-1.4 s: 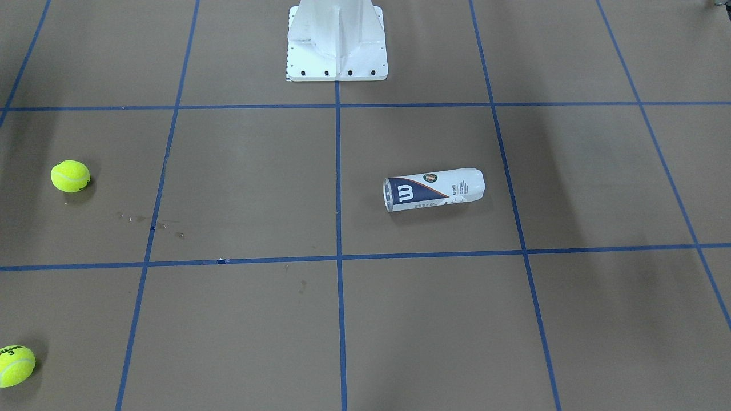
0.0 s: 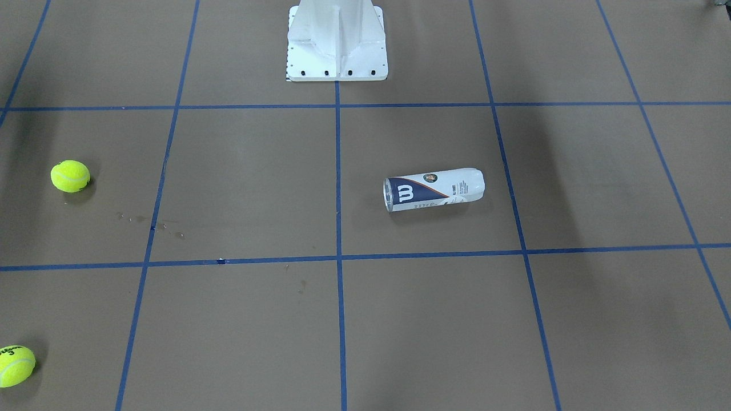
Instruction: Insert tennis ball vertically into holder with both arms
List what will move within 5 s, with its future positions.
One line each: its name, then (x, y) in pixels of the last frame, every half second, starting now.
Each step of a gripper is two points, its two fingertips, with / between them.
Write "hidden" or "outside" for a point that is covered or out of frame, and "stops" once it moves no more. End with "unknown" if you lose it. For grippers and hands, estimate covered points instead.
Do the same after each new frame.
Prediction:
robot's left gripper: outside outside (716, 255)/(664, 221) (591, 264)/(550, 221) (471, 238)/(445, 193) (415, 214)/(400, 170) (411, 214)/(400, 171) (411, 202)/(400, 160) (406, 200)/(398, 160) (401, 205)/(395, 168) (405, 208)/(399, 171)

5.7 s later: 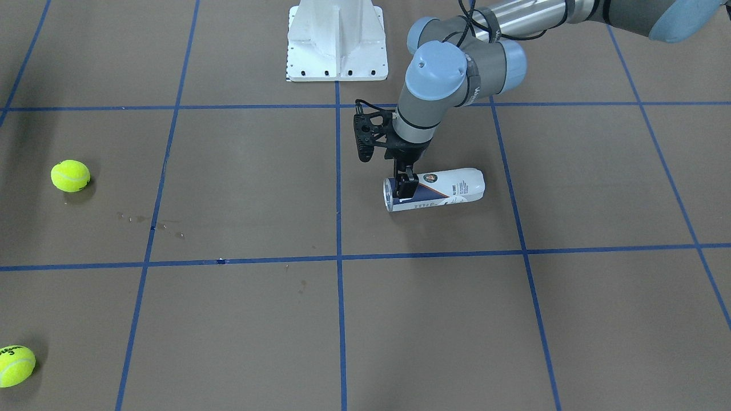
Wilson tennis ball can: (434, 190) (434, 189) (434, 188) (434, 189) (434, 189) (434, 190) (431, 189) (410, 177) (378, 167) (343, 161) (320, 158)
robot's left gripper: (397, 196)/(390, 161) (396, 198)/(389, 163) (397, 202)/(390, 167) (397, 208)/(390, 173) (396, 218)/(390, 183) (393, 218)/(386, 185) (391, 216)/(386, 187) (375, 202)/(371, 172) (336, 182)/(329, 151) (309, 176)/(301, 142) (297, 168)/(290, 130)

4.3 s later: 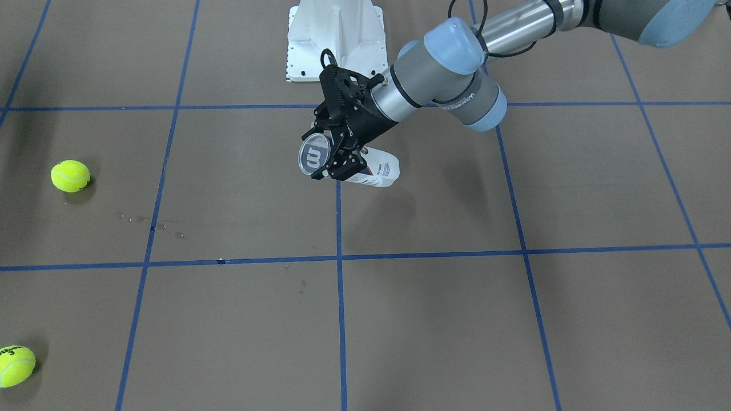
Wilson tennis ball can: (351, 162) (328, 159) (305, 157) (298, 159) (308, 166) (318, 173) (324, 176) (328, 178) (333, 181) stops
robot's left gripper: (315, 177)/(307, 144) (301, 170)/(293, 133) (277, 158)/(272, 119) (290, 170)/(283, 135) (309, 177)/(302, 144) (307, 170)/(300, 139) (313, 172)/(307, 141) (317, 174)/(310, 141) (324, 178)/(313, 141) (329, 181)/(318, 143) (333, 187)/(321, 149)

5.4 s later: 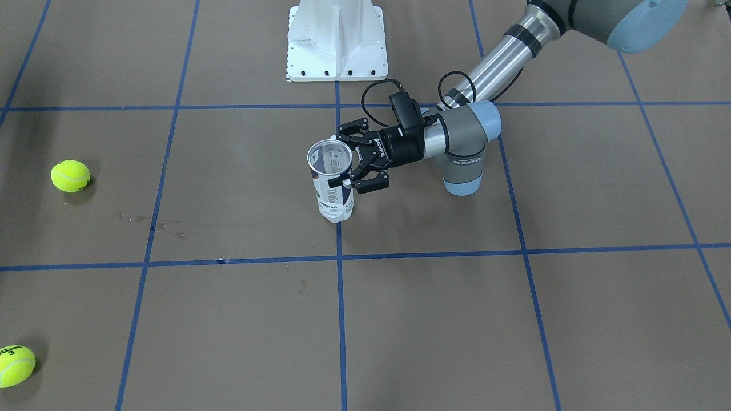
yellow tennis ball: (71, 176) (71, 176) (71, 176) (71, 176) (72, 176) (74, 177) (76, 178) (143, 165) (219, 150) (296, 135) (320, 132)
robot's right gripper: outside outside outside (75, 173)/(34, 176) (91, 174)/(50, 176) (93, 177)/(55, 179) (94, 178)/(65, 181) (137, 185)/(105, 188) (239, 152)/(206, 150) (321, 136)/(288, 130) (339, 134)/(306, 128)

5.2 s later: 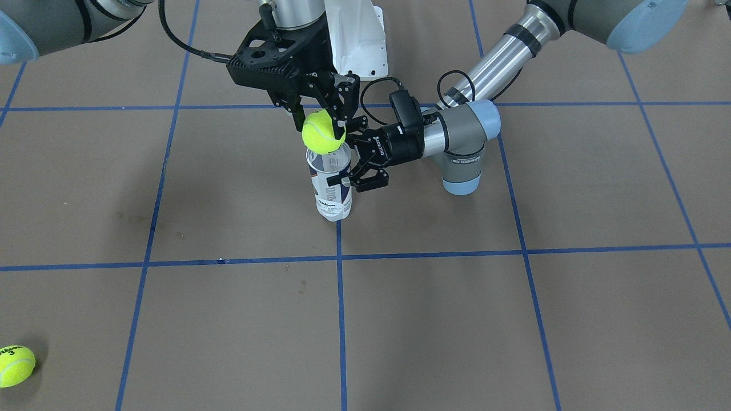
yellow tennis ball: (323, 132) (327, 144) (331, 156) (334, 172) (336, 192) (338, 207) stops
robot's right gripper: (338, 135)/(305, 129) (347, 133)/(298, 124) (346, 131)/(296, 123) (338, 134)/(288, 126) (304, 140)/(250, 133) (172, 175)/(111, 174) (59, 265)/outside outside (5, 350)/outside (32, 356)/outside (36, 357)/outside

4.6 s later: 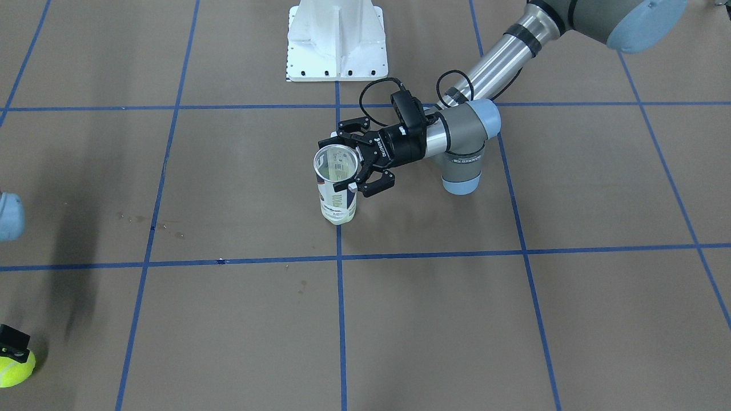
yellow tennis ball with logo: (13, 366) (13, 366) (14, 365) (34, 340) (55, 315) (115, 266) (209, 197) (260, 180) (305, 170) (334, 171) (336, 188)
robot's right gripper: (35, 355)/outside (35, 358)/outside (39, 359)/outside (34, 365)/outside (55, 325)/(15, 329) (172, 235)/(137, 235) (294, 162)/(260, 159) (339, 134)/(305, 128) (344, 134)/(310, 128) (352, 132)/(303, 124) (350, 131)/(300, 124)

